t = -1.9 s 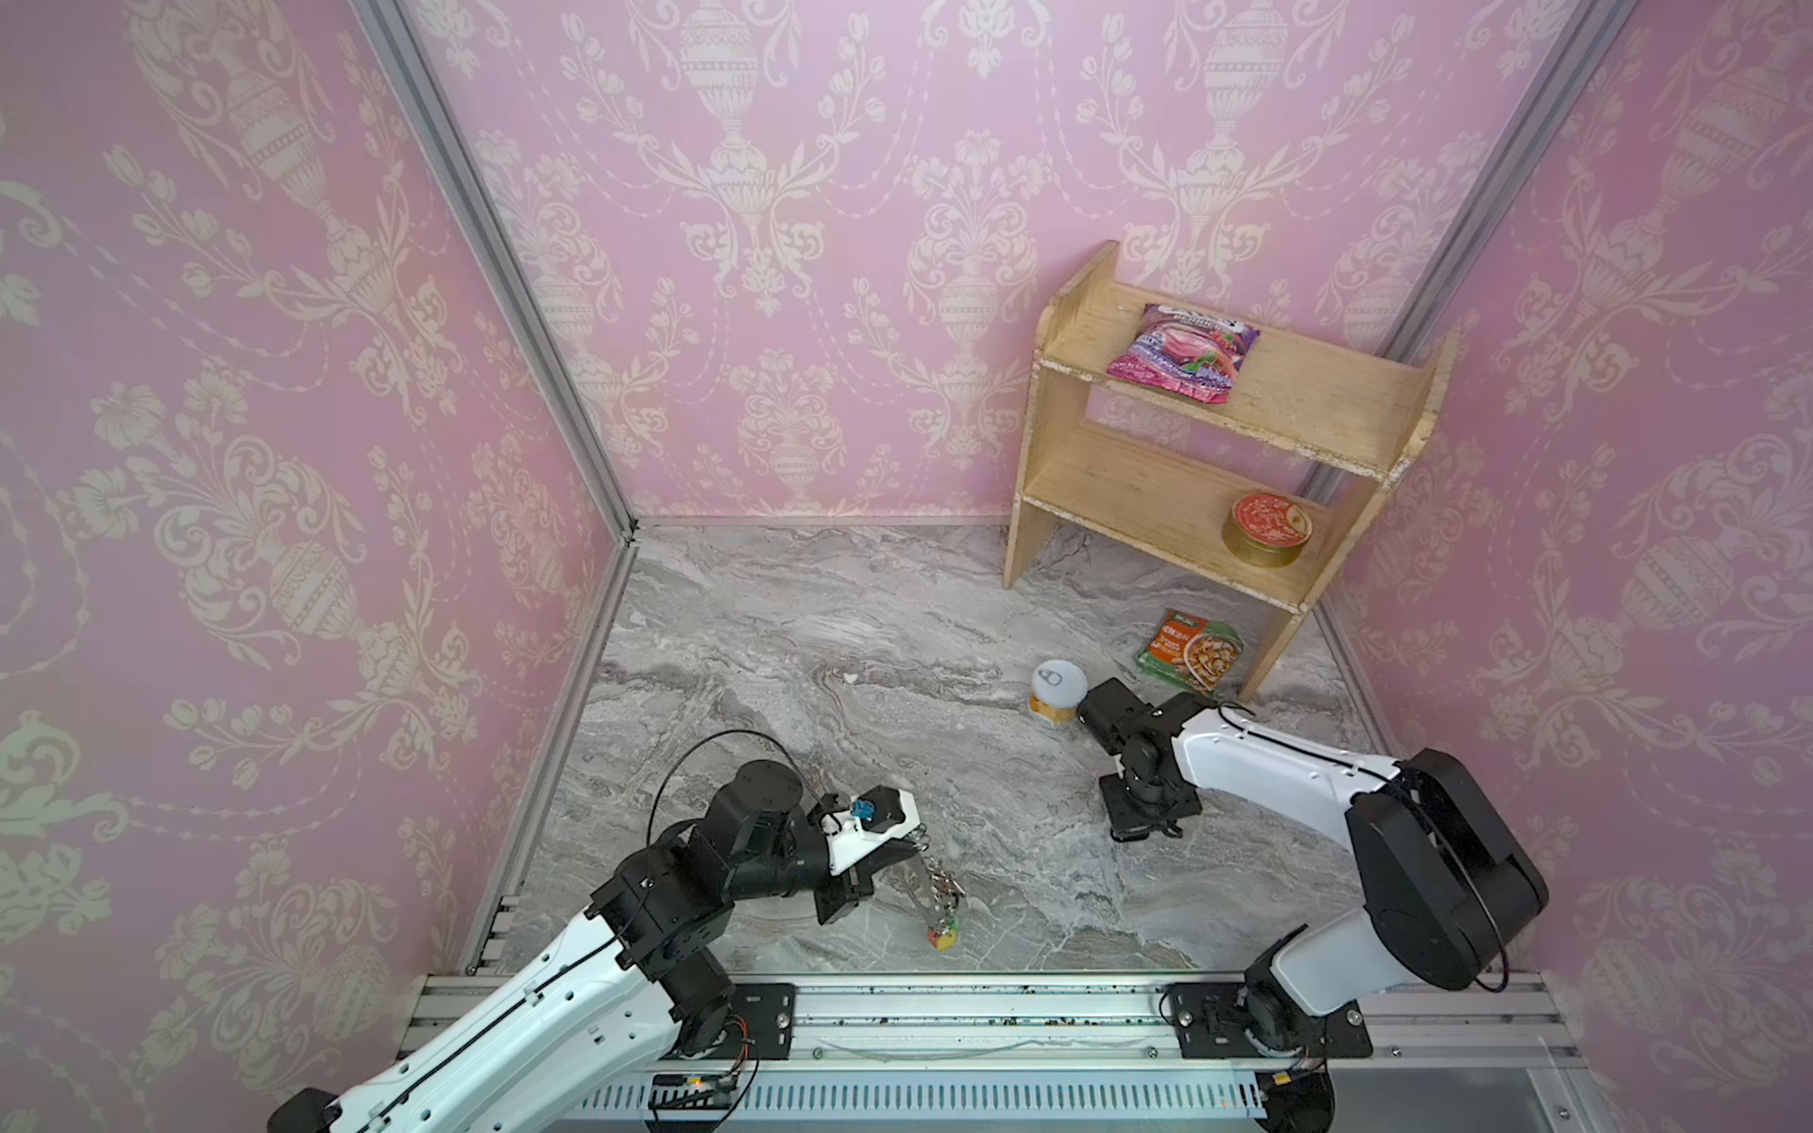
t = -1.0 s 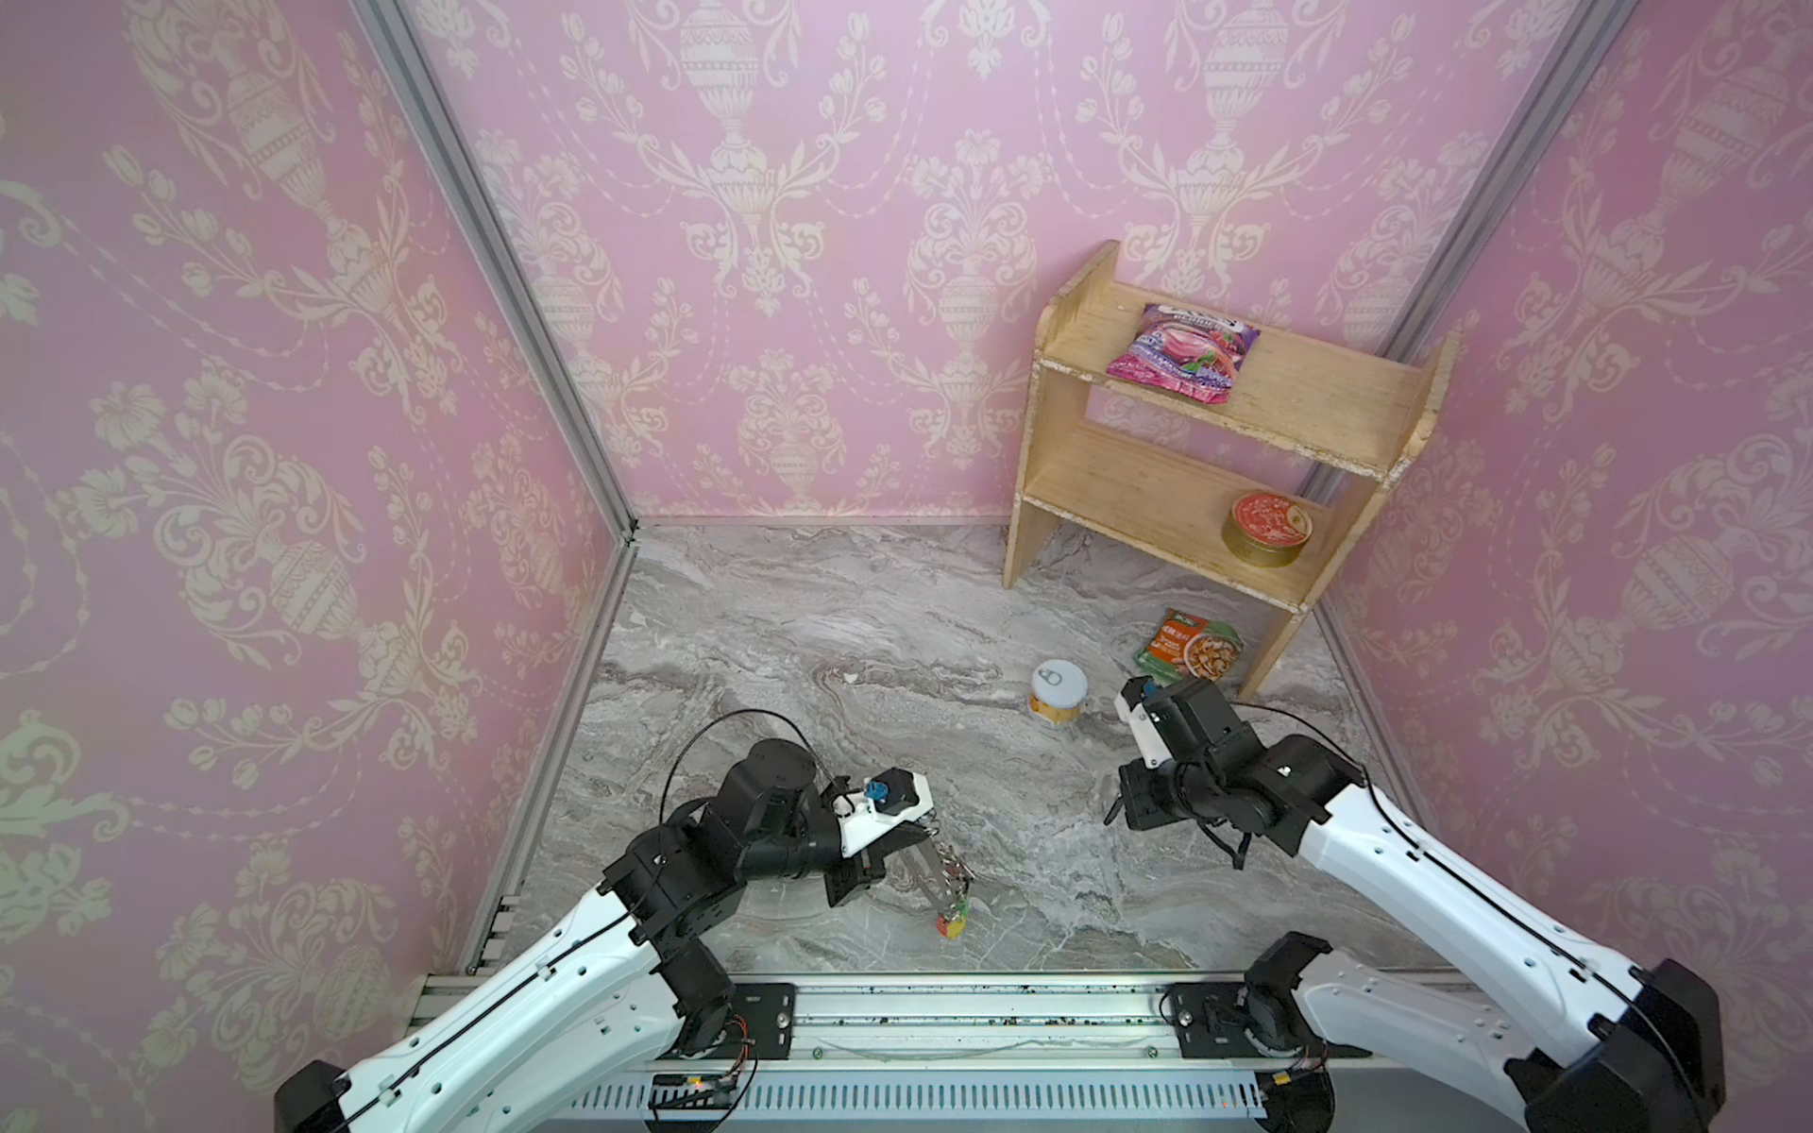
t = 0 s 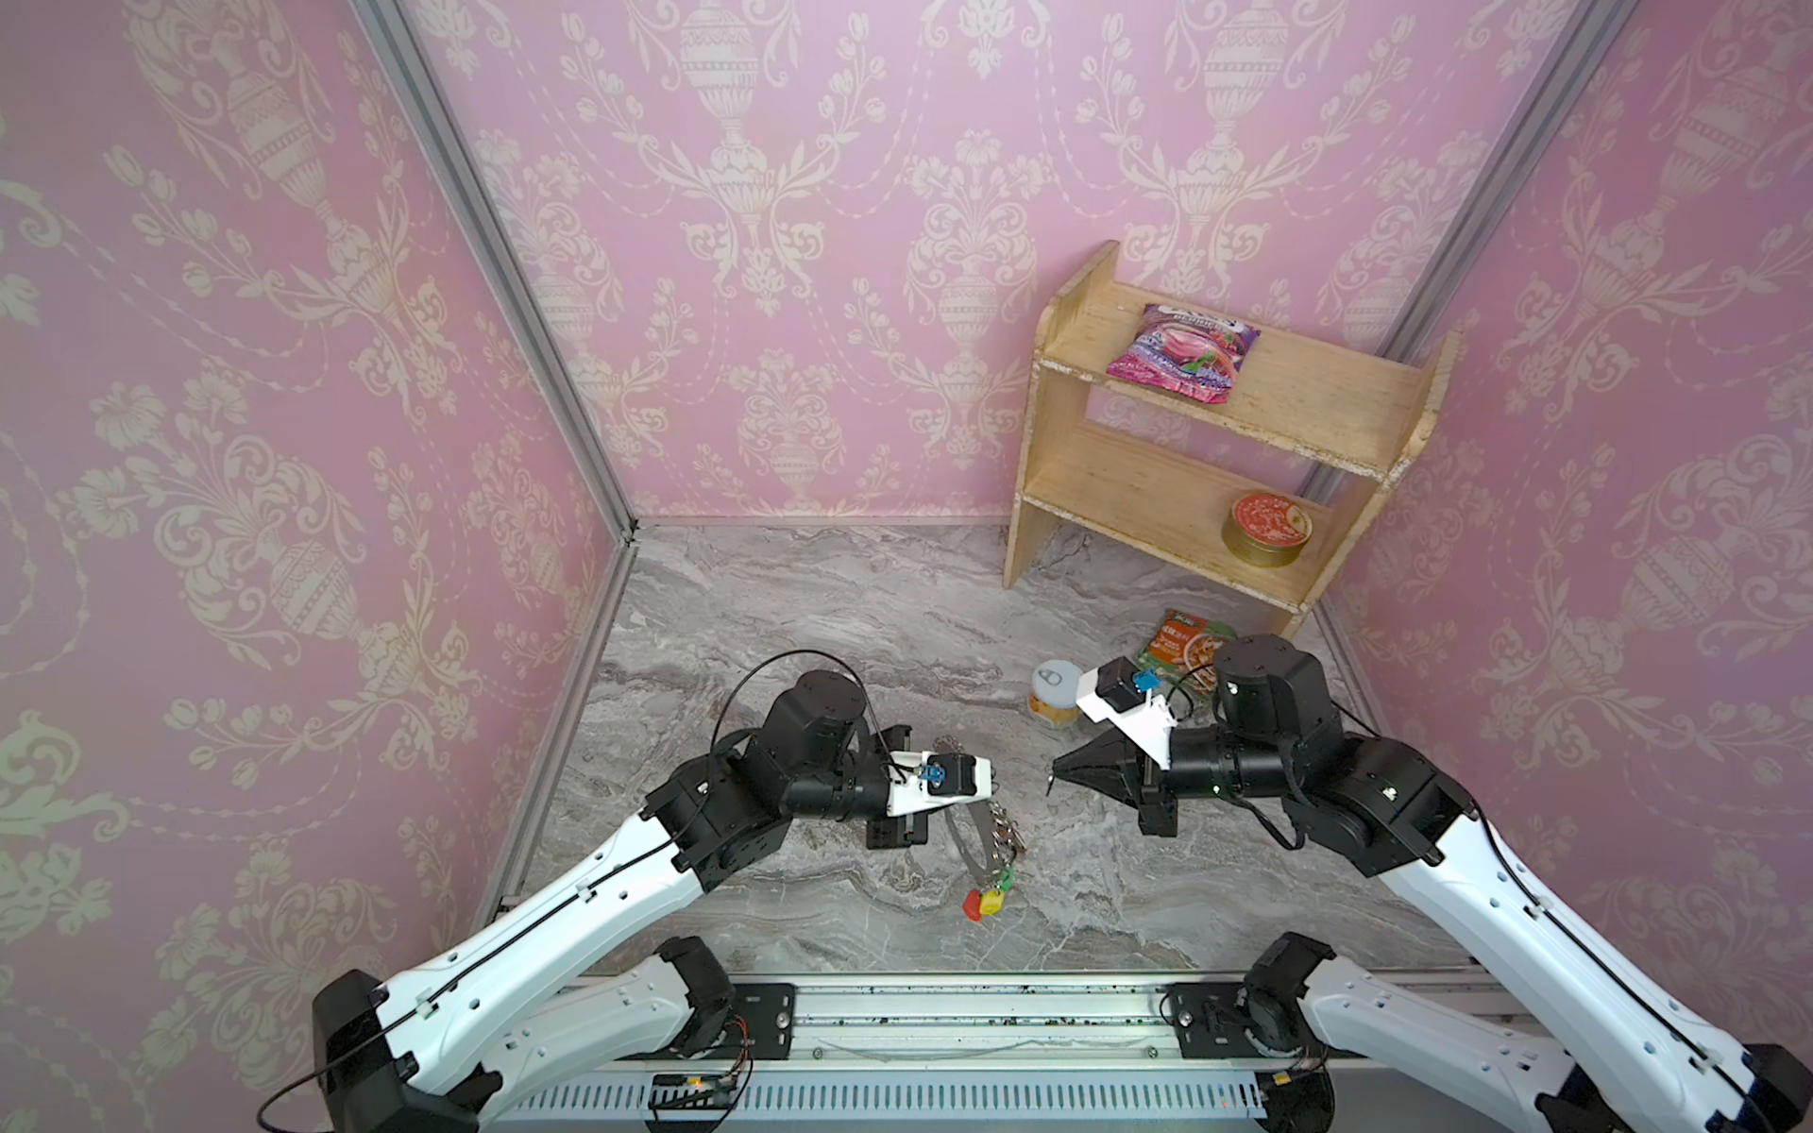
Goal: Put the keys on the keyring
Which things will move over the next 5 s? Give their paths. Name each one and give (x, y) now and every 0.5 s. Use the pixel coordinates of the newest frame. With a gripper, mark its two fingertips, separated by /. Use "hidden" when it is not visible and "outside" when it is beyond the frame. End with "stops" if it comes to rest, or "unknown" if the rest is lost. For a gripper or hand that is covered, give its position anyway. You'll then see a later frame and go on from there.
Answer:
black-headed key: (1051, 782) (1035, 786) (1020, 790) (1022, 795) (1025, 800) (1026, 797) (1028, 803) (1017, 810) stops
robot's left gripper: (979, 792)/(979, 793) (989, 789)/(989, 790) (997, 793)/(997, 794) (1000, 805)/(1000, 806) (1006, 816)/(1005, 817) (1009, 817)/(1009, 818) (996, 798)/(996, 799) stops
robot's right gripper: (1054, 769)/(1054, 769) (1037, 779)/(1037, 779) (1025, 783)/(1025, 783) (1024, 786)/(1024, 786) (1021, 787)/(1021, 787) (1025, 785)/(1025, 785) (1031, 788)/(1031, 788) (1024, 800)/(1024, 800) (1013, 800)/(1013, 800) stops

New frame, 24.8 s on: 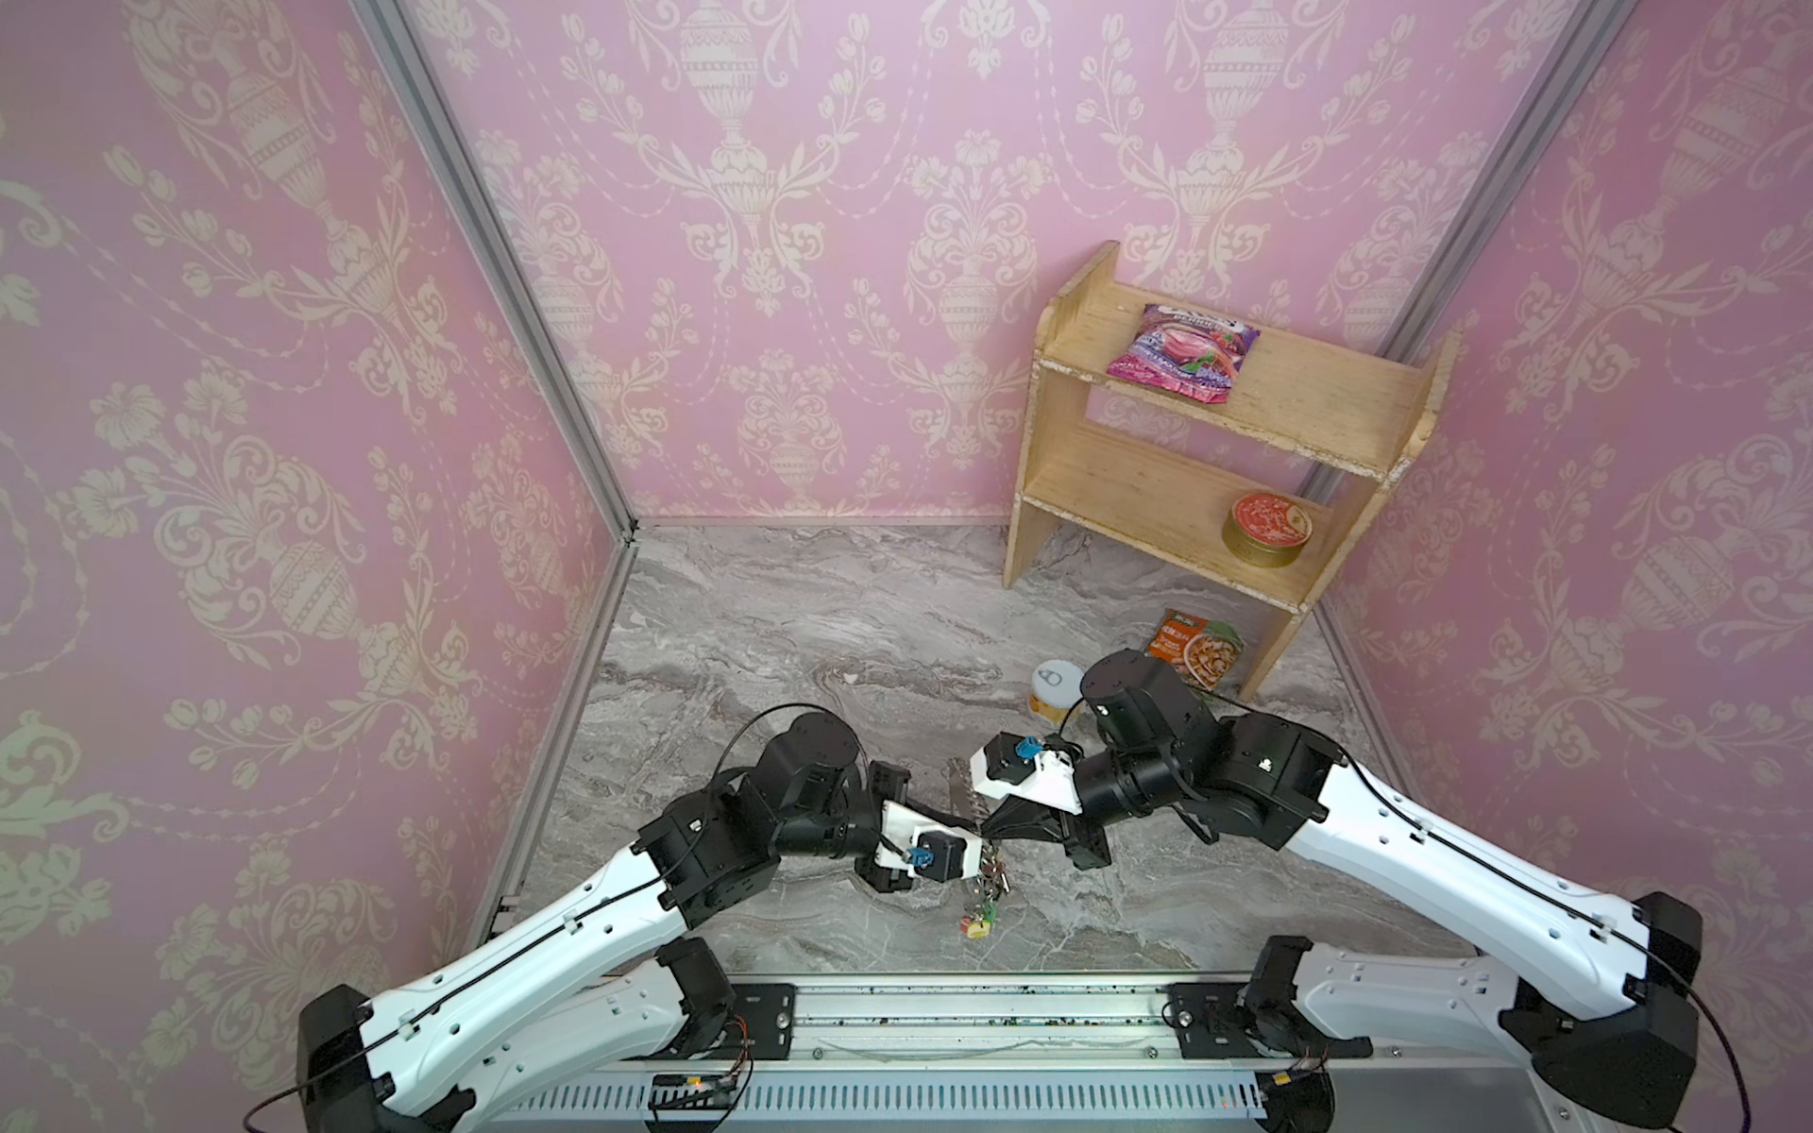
black-headed key: (980, 833) (980, 856) (981, 870) (987, 843) (992, 822) (994, 826) (994, 832) (997, 858) (995, 832) stops

